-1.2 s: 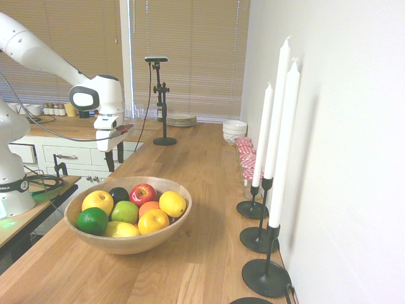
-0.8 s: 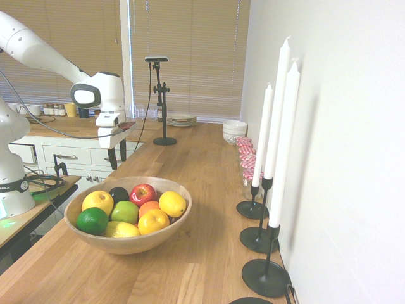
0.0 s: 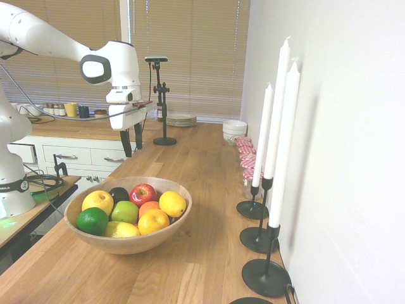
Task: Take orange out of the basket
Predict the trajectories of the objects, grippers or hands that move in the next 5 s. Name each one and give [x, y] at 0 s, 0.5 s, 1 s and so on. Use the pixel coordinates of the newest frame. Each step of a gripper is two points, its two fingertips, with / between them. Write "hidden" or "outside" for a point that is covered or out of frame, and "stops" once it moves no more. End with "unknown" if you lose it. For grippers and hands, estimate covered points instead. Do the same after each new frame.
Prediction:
orange: [150, 212] [150, 212] [150, 212] [150, 212] [150, 212] [150, 212] [152, 208] [167, 180] [183, 152] [190, 152] [192, 167]
yellow lemon: [172, 204] [172, 204] [172, 204] [172, 204] [172, 204] [172, 204] [171, 205] [163, 208] [156, 211] stops
robot gripper: [128, 156]/[139, 149] [125, 163]/[139, 153] [136, 187]/[151, 174] [142, 205]/[157, 189] [141, 221]/[156, 203] [140, 225]/[154, 207] [143, 220]/[156, 203] [159, 189]/[169, 176] [176, 158]/[183, 148] [184, 156]/[189, 148] [186, 171]/[191, 162]

